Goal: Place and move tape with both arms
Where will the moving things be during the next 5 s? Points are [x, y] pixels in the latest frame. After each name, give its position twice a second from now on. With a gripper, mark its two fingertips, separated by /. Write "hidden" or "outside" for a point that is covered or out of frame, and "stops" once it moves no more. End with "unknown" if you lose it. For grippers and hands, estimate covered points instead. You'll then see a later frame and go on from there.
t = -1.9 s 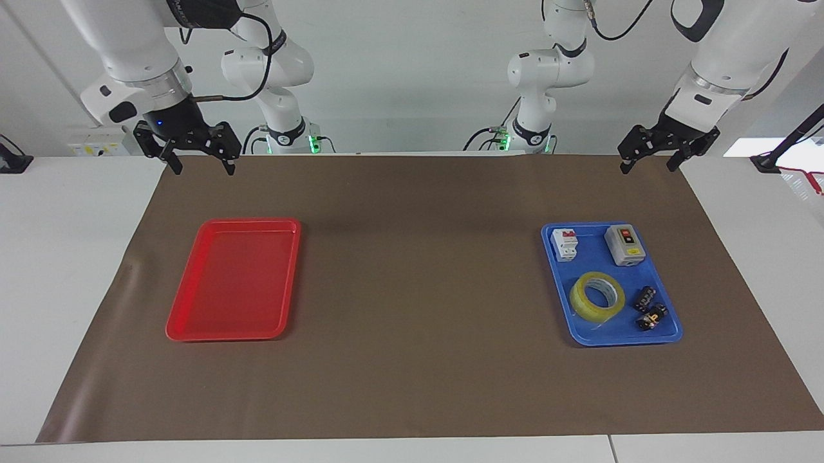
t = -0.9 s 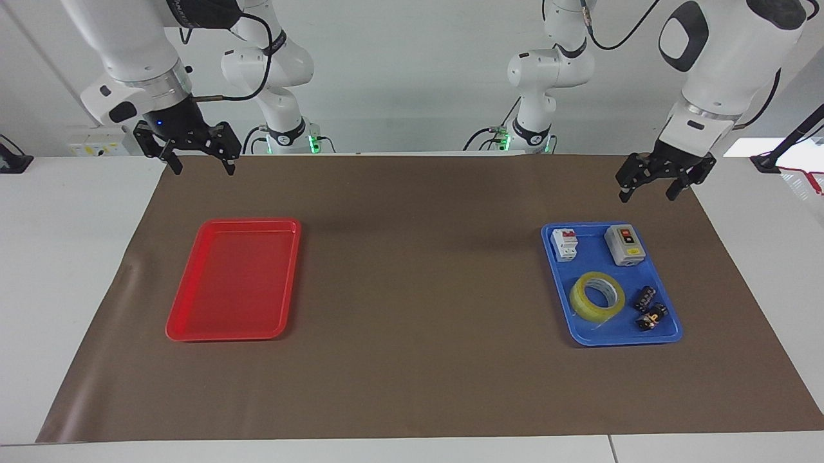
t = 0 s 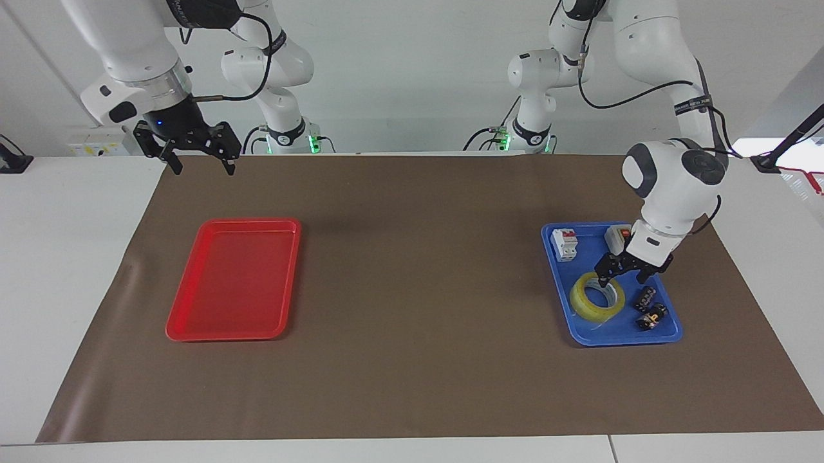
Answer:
yellow tape roll: [597, 296] [597, 296] [598, 297] [603, 284] [507, 270] [435, 266] [415, 266] stops
robot's left gripper: [607, 284]/[642, 280] [598, 292]/[631, 289] [611, 298]/[623, 296] [625, 286]/[633, 285] [520, 269]/[528, 267] [439, 258]/[446, 257] [426, 267]/[442, 263] [449, 256]/[484, 248] [526, 241]/[564, 234] [616, 205]/[659, 201] [631, 177]/[674, 174]
robot's right gripper: [180, 169]/[229, 170] [180, 169]/[229, 170] [180, 169]/[229, 170] [180, 169]/[229, 170] [180, 169]/[229, 170] [180, 169]/[229, 170] [180, 169]/[229, 170] [186, 174]/[235, 174] [230, 194]/[279, 190] [345, 237]/[388, 230] [366, 260]/[404, 253]

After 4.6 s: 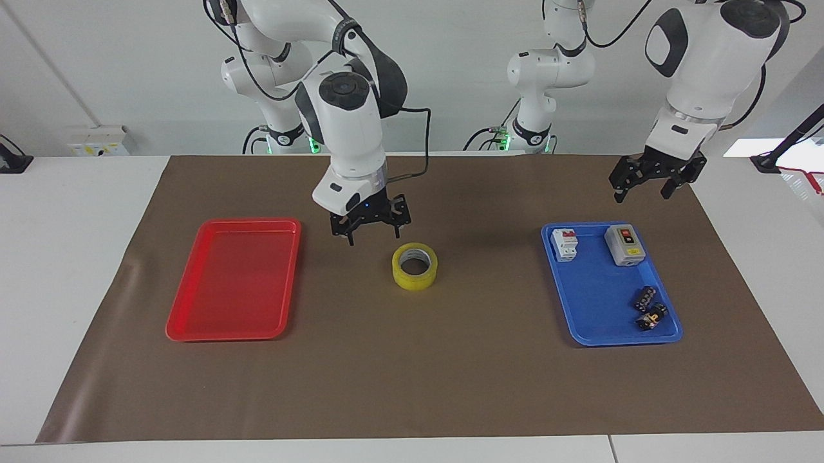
yellow tape roll: [415, 266] [415, 266] [415, 266] [415, 266] [414, 263] [389, 259] [326, 260] [258, 260] [244, 264] stops
robot's left gripper: [624, 197]/[667, 193] [634, 176]/[677, 172] [636, 172]/[679, 168] stops
robot's right gripper: [354, 243]/[395, 236] [373, 263]/[410, 256] [379, 274]/[413, 265] [383, 274]/[415, 265] [393, 273]/[404, 270] [380, 268]/[388, 266] [299, 270]/[309, 268] [229, 277]/[238, 273] [219, 281]/[228, 277] stops

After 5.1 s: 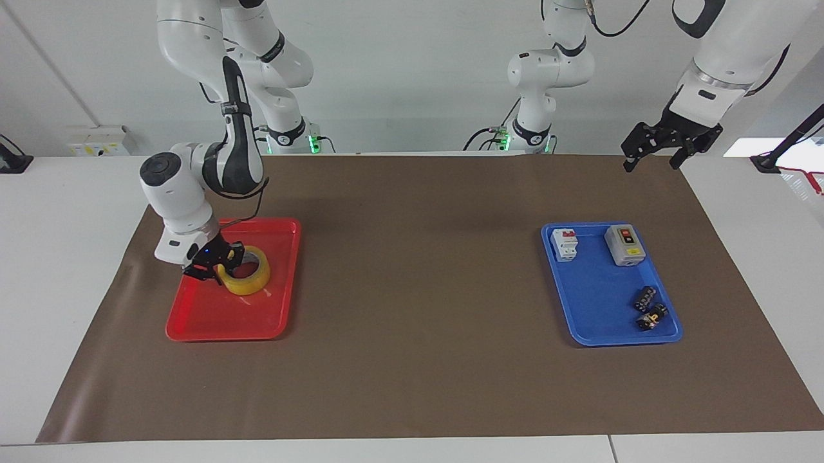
robot's right gripper: [220, 283]/[231, 279] [200, 284]/[239, 273] [228, 255]/[270, 254] [201, 209]/[247, 212] [169, 164]/[215, 170] [181, 165]/[228, 171] stops

